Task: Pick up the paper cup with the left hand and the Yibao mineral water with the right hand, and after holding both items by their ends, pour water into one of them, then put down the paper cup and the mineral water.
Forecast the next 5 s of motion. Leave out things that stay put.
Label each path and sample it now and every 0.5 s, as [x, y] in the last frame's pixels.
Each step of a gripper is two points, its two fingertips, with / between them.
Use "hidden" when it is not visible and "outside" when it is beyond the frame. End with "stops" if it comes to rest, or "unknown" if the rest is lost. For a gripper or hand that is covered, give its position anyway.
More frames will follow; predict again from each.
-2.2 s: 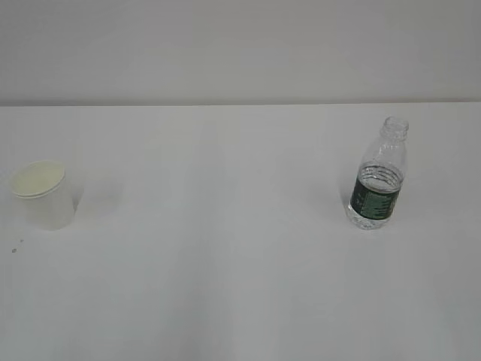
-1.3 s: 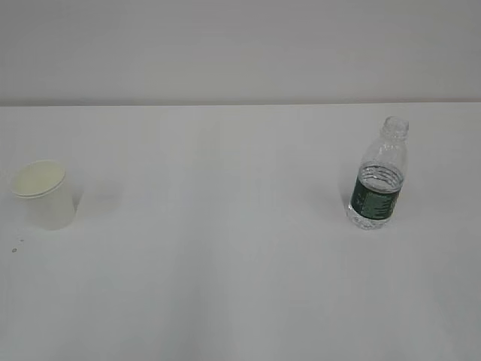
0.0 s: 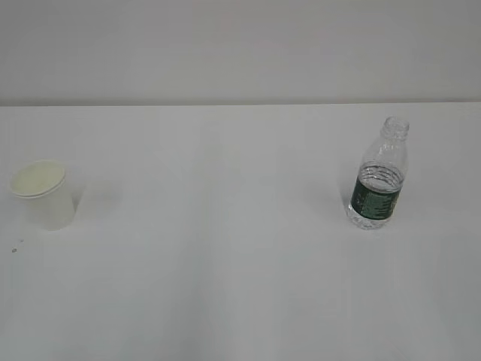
robot's right gripper: outside outside outside outside outside outside outside [477, 274]/outside [472, 269]/outside [472, 263]/outside [468, 255]/outside

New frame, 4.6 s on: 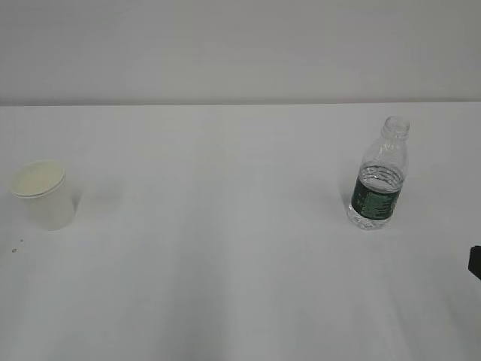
robot's right gripper: [473, 262]/outside [464, 255]/outside [464, 250]/outside [454, 257]/outside [474, 259]/outside outside outside [479, 197]/outside outside outside outside

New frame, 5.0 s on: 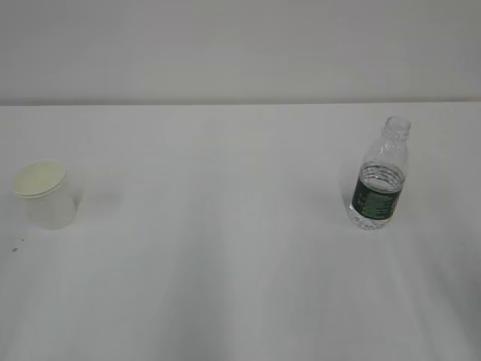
robot's right gripper: outside outside outside outside outside outside outside outside [472, 218]/outside [444, 214]/outside [426, 222]/[465, 213]

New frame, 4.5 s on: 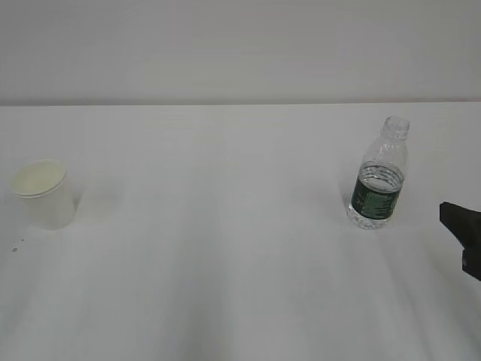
robot's left gripper: outside outside outside outside outside/[13, 245] [13, 269]/[56, 274] [0, 248]/[39, 253] outside/[30, 246] outside/[15, 207] [8, 217]/[37, 221] outside
robot's right gripper: [444, 214]/outside [426, 223]/[464, 213] [417, 234]/[456, 227] [415, 249]/[456, 245] [411, 251]/[452, 245] [405, 254]/[444, 246] [401, 256]/[440, 247] [400, 257]/[439, 247] [395, 261]/[433, 249] stops

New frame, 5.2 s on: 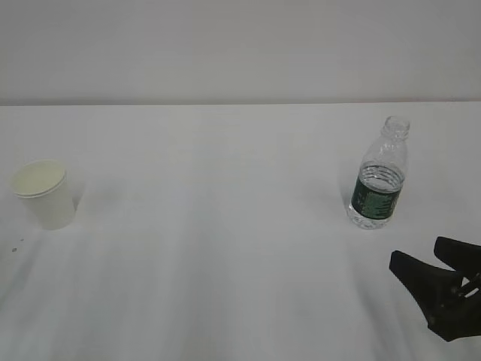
robot's left gripper: outside outside/[4, 188] outside/[42, 221] outside/[26, 228] outside/[30, 239] stops
robot's right gripper: [394, 262]/[432, 249] [393, 263]/[431, 249] [390, 266]/[427, 250] [401, 260]/[441, 245] [398, 289]/[440, 276] [393, 263]/[435, 252] [386, 246]/[427, 236] [377, 234]/[417, 225] [373, 225]/[412, 217] [369, 211]/[408, 203] [366, 198]/[404, 191]

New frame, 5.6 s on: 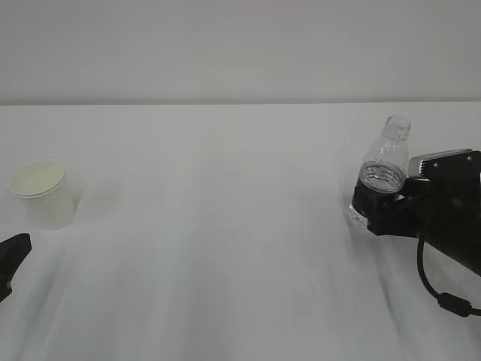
robot's right gripper: [360, 195]/[397, 186] [355, 212]/[391, 204] [353, 209]/[389, 201] [352, 197]/[387, 189] [349, 204]/[384, 196] [347, 195]/[381, 188] [349, 195]/[378, 188] [347, 196]/[374, 189] [343, 199]/[367, 192] [340, 201]/[363, 194] [345, 200]/[368, 192]

